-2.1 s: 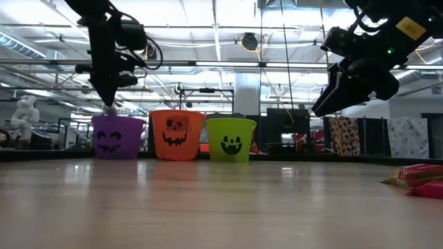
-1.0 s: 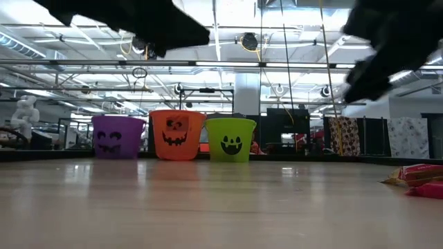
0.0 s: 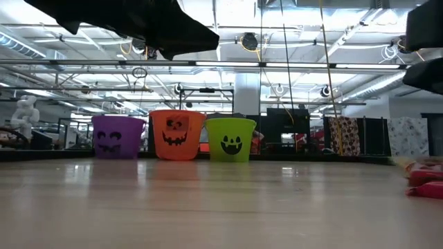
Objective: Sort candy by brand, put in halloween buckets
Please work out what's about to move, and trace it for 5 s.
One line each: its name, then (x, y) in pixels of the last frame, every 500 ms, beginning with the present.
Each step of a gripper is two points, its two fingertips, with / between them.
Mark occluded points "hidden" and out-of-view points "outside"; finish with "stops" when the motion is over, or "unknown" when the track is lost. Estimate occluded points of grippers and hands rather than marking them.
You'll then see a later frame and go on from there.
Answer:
red and gold candy bar: (424, 170) (422, 176) (426, 176) (428, 176) (382, 44) hidden hidden hidden hidden (264, 8) (218, 25)
robot's left gripper: (217, 44)/(218, 38) (217, 44)/(218, 38) (217, 44)/(217, 39) (217, 44)/(218, 39) (220, 33)/(221, 27) (223, 14)/(224, 7) (222, 10)/(223, 2) outside (217, 6)/outside (211, 3)/outside (172, 30)/(174, 23)
robot's right gripper: outside outside outside outside (367, 10)/(365, 10) outside outside outside outside (286, 12)/(286, 14) (223, 24)/(224, 25)

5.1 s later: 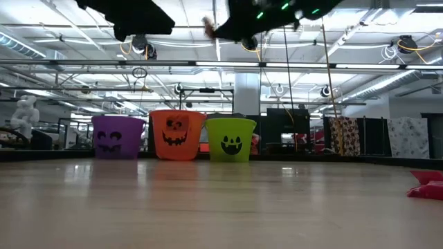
red and gold candy bar: (209, 28) (193, 92) hidden hidden hidden hidden hidden hidden hidden hidden hidden
robot's left gripper: (172, 30)/(174, 24) (169, 37)/(171, 31) (171, 32)/(173, 25) (171, 31)/(173, 24) (183, 31)/(185, 23) (194, 46)/(196, 38) (195, 46)/(196, 39) (195, 46)/(196, 39) (196, 44)/(197, 37) (198, 41)/(199, 34) (198, 40)/(199, 33)
robot's right gripper: (213, 34)/(213, 35) (189, 85)/(190, 86) (188, 80)/(192, 82) (253, 50)/(253, 54) (381, 82)/(372, 93) outside outside outside outside outside/(428, 135) (425, 162)/(411, 150)

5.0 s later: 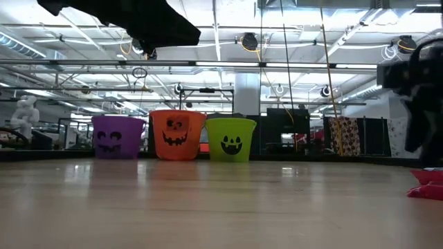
white and blue candy bar: (436, 170) (436, 170) (436, 170) (433, 156) (390, 169) (381, 172) (381, 172) (382, 172) (383, 171) (385, 168) (373, 158)
robot's left gripper: (198, 40)/(199, 33) (198, 40)/(199, 34) (198, 39)/(199, 32) (201, 31)/(202, 24) stops
robot's right gripper: (425, 162)/(411, 150) (434, 154)/(419, 145) outside outside outside/(438, 140) (430, 168)/(409, 158) (430, 178)/(405, 172) (435, 176)/(413, 172) (433, 173)/(411, 167) (439, 184)/(423, 180) (424, 180)/(423, 180)

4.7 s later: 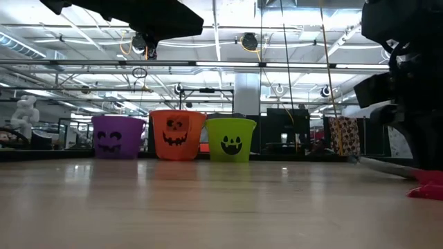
white and blue candy bar: (385, 167) (365, 151) hidden hidden (279, 1) (273, 4) (274, 7) (275, 9) (276, 12) (276, 12) (271, 3)
robot's left gripper: (202, 29)/(202, 21) (202, 29)/(202, 22) outside outside (209, 6)/outside outside outside outside/(272, 5) (267, 2)/(270, 6) (268, 2)/(270, 6) outside
robot's right gripper: (435, 184)/(427, 182) (404, 156)/(404, 156) outside outside (294, 13)/(294, 13) (291, 19)/(291, 19) (295, 29)/(295, 29) (295, 29)/(295, 29) (295, 29)/(295, 29) (296, 28)/(296, 28) (317, 45)/(315, 42)

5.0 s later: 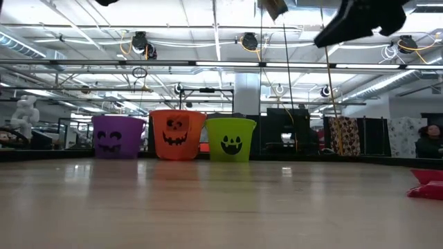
white and blue candy bar: (271, 3) hidden hidden hidden (176, 22) (144, 69) (125, 97) hidden hidden hidden hidden
robot's left gripper: outside outside outside outside (183, 2)/(186, 6) (139, 49)/(142, 52) (137, 89)/(143, 92) (136, 60)/(151, 64) (171, 16)/(176, 5) (201, 21)/(203, 6) (198, 14)/outside
robot's right gripper: (317, 45)/(315, 42) (324, 53)/(322, 49) (326, 54)/(322, 51) (326, 55)/(322, 52) (326, 55)/(322, 52) (328, 55)/(323, 53) (328, 55)/(323, 52) (328, 54)/(322, 52) (326, 53)/(324, 54) (377, 60)/(364, 75) outside

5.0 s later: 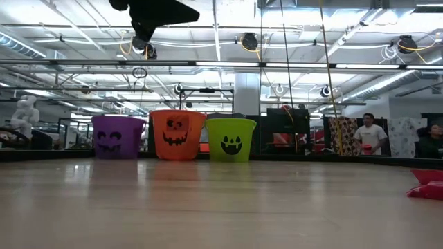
dark red candy packet: hidden hidden hidden hidden hidden hidden hidden (340, 5) (262, 5) (221, 19) hidden
robot's left gripper: (198, 14)/outside (201, 19)/(199, 2) (202, 21)/(200, 5) (199, 27)/(197, 14) (206, 13)/(206, 4) outside outside outside outside outside outside
robot's right gripper: outside outside outside outside outside outside (352, 2)/(352, 2) (345, 6)/(345, 6) (261, 1)/(261, 1) (210, 40)/(210, 40) (186, 92)/(191, 93)

